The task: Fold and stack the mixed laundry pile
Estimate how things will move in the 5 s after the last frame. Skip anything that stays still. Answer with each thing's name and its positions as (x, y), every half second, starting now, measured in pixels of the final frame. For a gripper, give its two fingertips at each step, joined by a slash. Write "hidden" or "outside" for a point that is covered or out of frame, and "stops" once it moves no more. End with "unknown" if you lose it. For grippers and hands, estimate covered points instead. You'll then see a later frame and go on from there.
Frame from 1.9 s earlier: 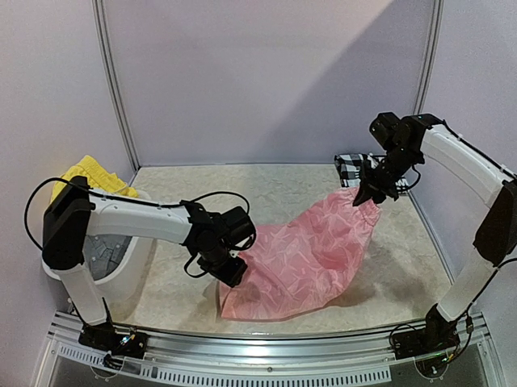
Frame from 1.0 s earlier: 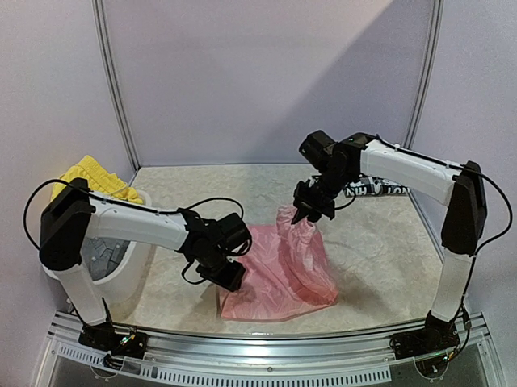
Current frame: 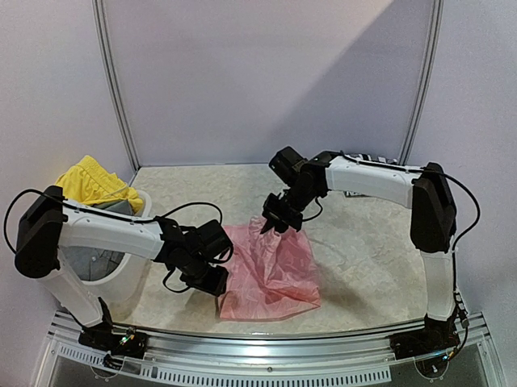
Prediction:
pink patterned shorts: (269, 273) (267, 273) (265, 273) (264, 273) (262, 273) (261, 273) (261, 273) (261, 273) (261, 273) (259, 272) (254, 270)
robot's left gripper: (210, 285)/(224, 290) (194, 269)/(210, 273) (199, 235)/(216, 241) (232, 256)/(246, 262) (222, 266)/(238, 275) (274, 241)/(293, 269) (307, 286)/(315, 313) (310, 295)/(317, 318) (303, 292)/(309, 313) (304, 295)/(304, 295) (300, 281)/(300, 281)
robot's right gripper: (262, 234)/(264, 235) (237, 244)/(251, 253) (222, 219)/(242, 234) (290, 215)/(310, 227) (318, 255)/(339, 263) (336, 243)/(362, 252) (353, 250)/(379, 262) (356, 254)/(382, 268) (356, 255)/(382, 269) (349, 254)/(375, 268) (320, 243)/(342, 259)

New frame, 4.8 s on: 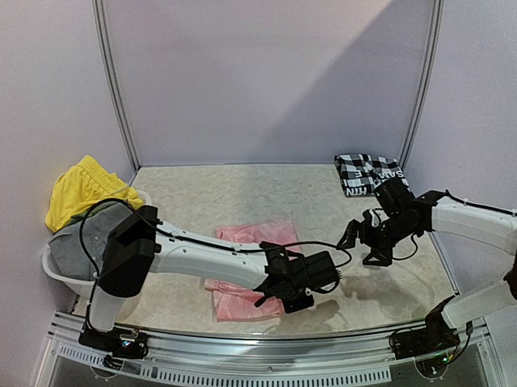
pink patterned shorts: (256, 271) (254, 270) (254, 269) (256, 269) (270, 254) (294, 225) (320, 200) (339, 184) (355, 173) (366, 168) (368, 173)
robot's left gripper: (299, 291)/(299, 291) (300, 280)/(300, 280) (300, 280)/(300, 280) (299, 282)/(299, 282) (279, 268)/(301, 297) (222, 254)/(252, 278) (191, 260)/(221, 282) (190, 266)/(220, 288) (205, 269)/(233, 292) (210, 270)/(238, 294) (217, 269)/(244, 293)
robot's right gripper: (338, 248)/(363, 262) (306, 241)/(325, 259) (290, 252)/(305, 266) (286, 262)/(290, 266) (288, 242)/(288, 242) (304, 214)/(305, 214) (332, 185)/(332, 185) (347, 166)/(347, 167) (364, 151)/(364, 151) (379, 143)/(380, 143) (385, 156)/(386, 156)

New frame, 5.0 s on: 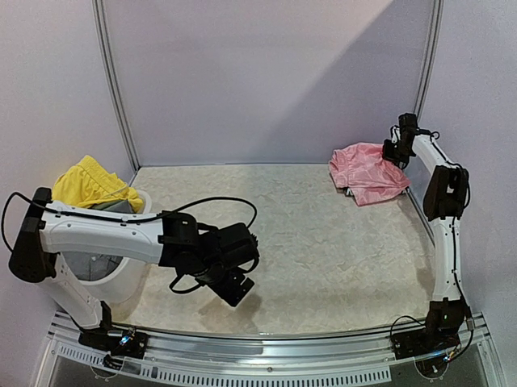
pink patterned shorts: (368, 173) (378, 173) stops
robot's left gripper: (216, 269)/(244, 292) (216, 267)/(243, 290) (216, 267)/(243, 290) (217, 268)/(244, 290) (211, 266)/(238, 288) (203, 259)/(229, 279) (200, 255)/(224, 274) (200, 232)/(227, 253) (175, 192)/(208, 211) (145, 182)/(181, 196) (121, 193)/(159, 201)
robot's right gripper: (385, 156)/(386, 157) (399, 159)/(400, 159) (392, 155)/(408, 164) (402, 118)/(417, 127) (392, 146)/(403, 154) (391, 154)/(400, 164) (387, 149)/(397, 163) (389, 107)/(403, 123) (374, 121)/(391, 138) (364, 141)/(383, 158) (373, 158)/(393, 175)

